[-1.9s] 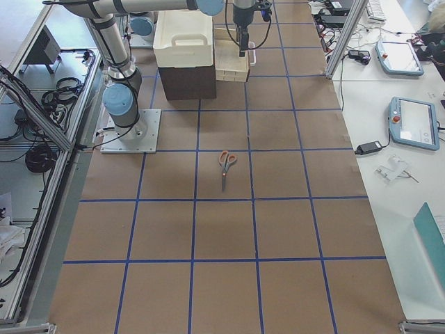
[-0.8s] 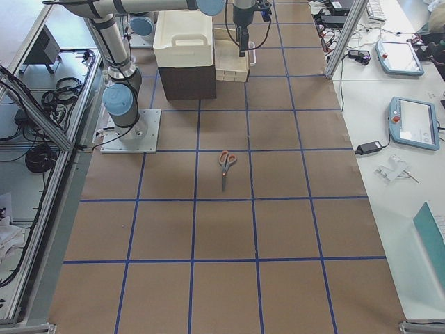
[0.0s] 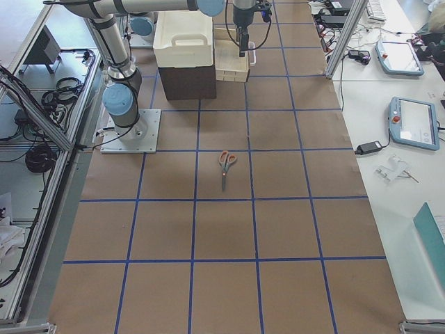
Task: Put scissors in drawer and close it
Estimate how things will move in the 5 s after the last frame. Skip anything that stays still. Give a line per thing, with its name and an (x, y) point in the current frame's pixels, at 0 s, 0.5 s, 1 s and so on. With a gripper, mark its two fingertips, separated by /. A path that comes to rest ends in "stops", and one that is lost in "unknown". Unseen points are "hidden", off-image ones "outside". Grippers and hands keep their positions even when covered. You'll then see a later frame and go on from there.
robot's right gripper: (239, 42)/(242, 56) (239, 42)/(242, 56) (236, 48)/(242, 62) (222, 66)/(234, 81) (207, 102)/(222, 117) (205, 131)/(223, 142) (210, 156)/(229, 163) (213, 163)/(232, 166) (216, 166)/(235, 168) stops

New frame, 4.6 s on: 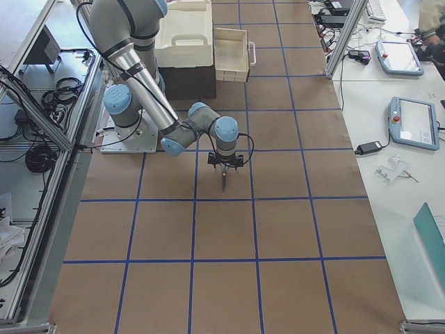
orange-handled scissors: (226, 167) (226, 167) (225, 168) (227, 168) (232, 168) (237, 169) (251, 152) (256, 120) (257, 84) (251, 66) (242, 53)
robot's right gripper: (216, 167)/(235, 169) (217, 167)/(234, 169) (219, 168)/(233, 169) (222, 169)/(231, 169) (225, 170)/(232, 170) (233, 170)/(241, 170) (248, 157)/(255, 156) (258, 123)/(266, 121) (255, 87)/(262, 85) (248, 55)/(255, 53) (237, 45)/(244, 44)

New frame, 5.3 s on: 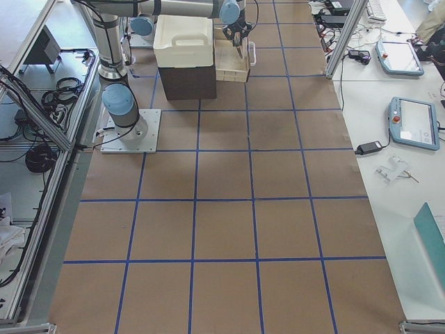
orange-handled scissors: (237, 44) (236, 46) (234, 49) (233, 51) stops
robot's right gripper: (234, 45)/(240, 45) (231, 47)/(237, 46) (230, 50)/(236, 50) (229, 52)/(235, 52) (229, 52)/(235, 52) (228, 51)/(234, 51) (225, 50)/(237, 49) (224, 43)/(241, 43) (229, 37)/(247, 39) (239, 37)/(256, 41) (241, 38)/(254, 47)

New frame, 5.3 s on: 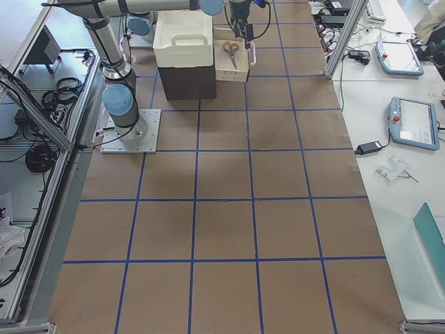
orange-handled scissors: (232, 53) (232, 53) (232, 53) (232, 53) (230, 53) (229, 53) (226, 53) (222, 52) (219, 52) hidden hidden
wooden drawer with white handle: (232, 55) (232, 55) (232, 55) (232, 55) (230, 55) (229, 54) (226, 54) (223, 54) (219, 54) (215, 54) (211, 54)
robot's left gripper: outside/(249, 4) (258, 12)/(259, 21) (260, 34)/(262, 43) (257, 47)/(260, 57) (255, 48)/(257, 59) (251, 46)/(253, 57) (249, 44)/(252, 55) (245, 42)/(247, 54) (240, 41)/(242, 53) (235, 41)/(237, 52) (231, 42)/(233, 54)

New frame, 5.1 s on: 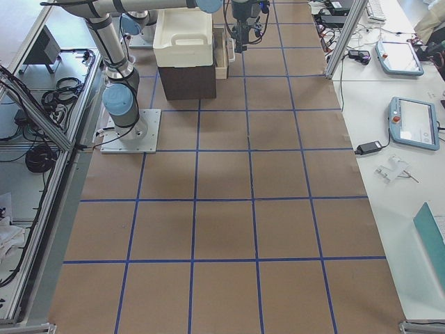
wooden drawer with white handle: (211, 54) (207, 54) (204, 54) (203, 54) (202, 54) stops
robot's left gripper: (230, 42)/(233, 54) (227, 41)/(229, 53) (224, 40)/(227, 53) (222, 40)/(225, 53) (220, 40)/(223, 53) (219, 40)/(222, 54) (222, 38)/(224, 51) (242, 21)/(244, 32) outside/(259, 7) outside outside

